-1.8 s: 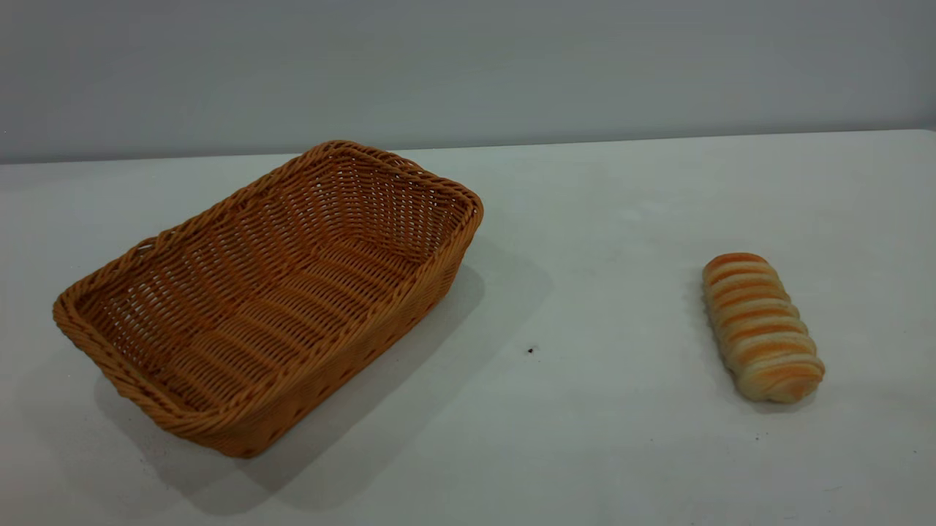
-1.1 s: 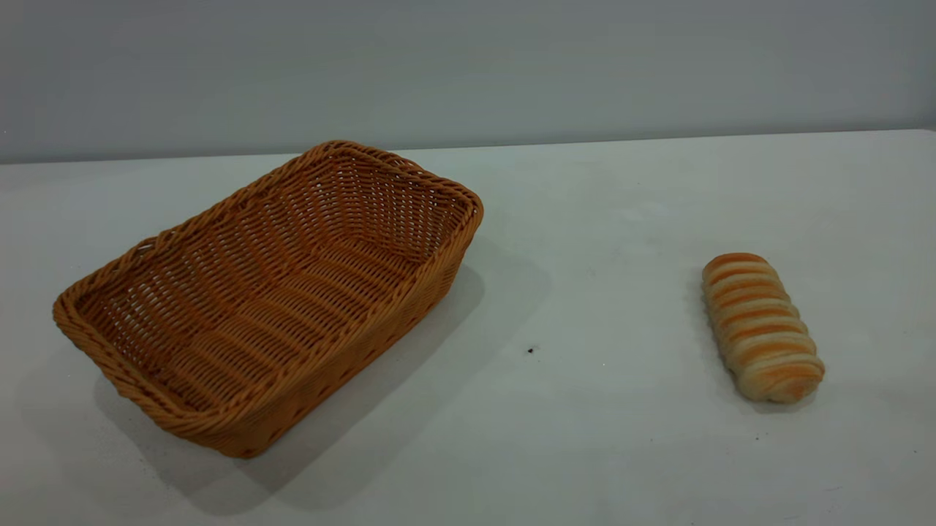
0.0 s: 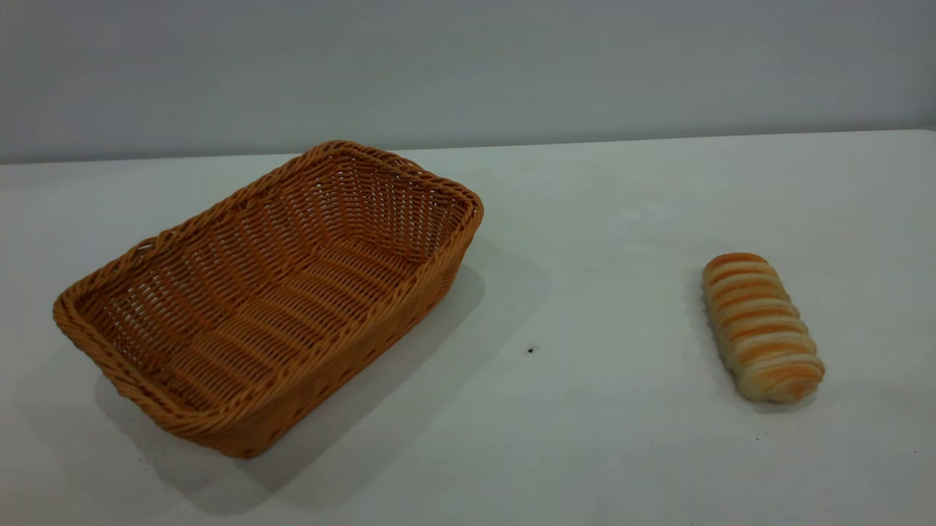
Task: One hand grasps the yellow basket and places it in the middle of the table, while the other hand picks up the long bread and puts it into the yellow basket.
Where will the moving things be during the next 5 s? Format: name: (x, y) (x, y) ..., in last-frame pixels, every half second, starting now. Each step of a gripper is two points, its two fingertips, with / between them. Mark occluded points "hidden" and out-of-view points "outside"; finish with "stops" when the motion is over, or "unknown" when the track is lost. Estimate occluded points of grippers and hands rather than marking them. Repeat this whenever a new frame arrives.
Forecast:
woven wicker basket: (271, 297) (271, 297) (271, 297) (271, 297) (271, 297) (271, 297) (271, 297) (271, 297) (271, 297) (318, 295) (354, 268)
robot's left gripper: outside outside outside outside outside/(48, 306) (50, 336)/(130, 299) (57, 349)/(137, 311) (62, 351)/(141, 313) (79, 388)/(155, 353) (139, 354)/(151, 345) (152, 290)/(165, 283)

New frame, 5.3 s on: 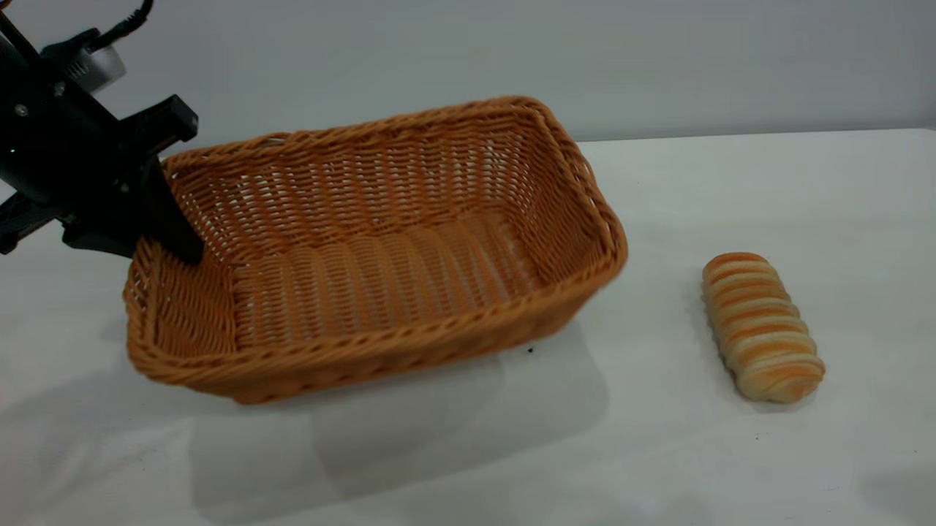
woven wicker basket: (374, 253) (403, 357) stops
long striped bread: (762, 327) (762, 327) (762, 327) (762, 327) (762, 327) (762, 328) (762, 330) (775, 237) (740, 197) (632, 263) (523, 329)
robot's left gripper: (184, 262)/(195, 256) (230, 335)/(241, 332) (229, 332)/(254, 327) (205, 287)/(267, 277) (173, 134)/(235, 122) (139, 35)/(203, 19) (131, 9)/outside (132, 10)/outside (132, 10)/outside (134, 12)/outside (136, 18)/outside
robot's right gripper: outside outside (902, 183)/outside (798, 242)/(874, 228) (755, 294)/(821, 282) (736, 316)/(795, 304) (749, 329)/(777, 324) (783, 278)/(790, 276) (700, 148)/(706, 147) (503, 266)/(507, 263) (458, 339)/(485, 315)

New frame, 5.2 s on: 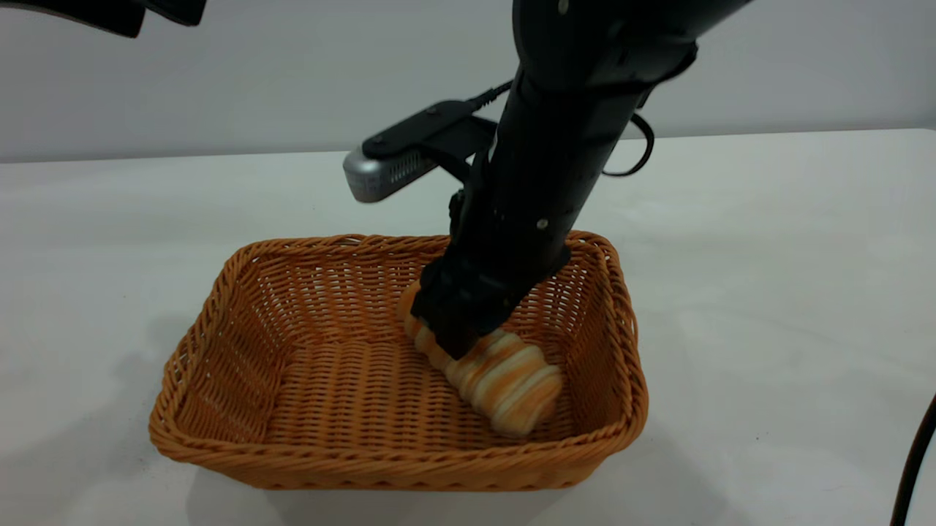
robot's left gripper: (140, 24)/(200, 13) outside outside outside outside outside outside outside outside outside outside
robot's right gripper: (450, 345)/(493, 307) (478, 209)/(523, 172) outside outside outside outside outside outside outside outside outside

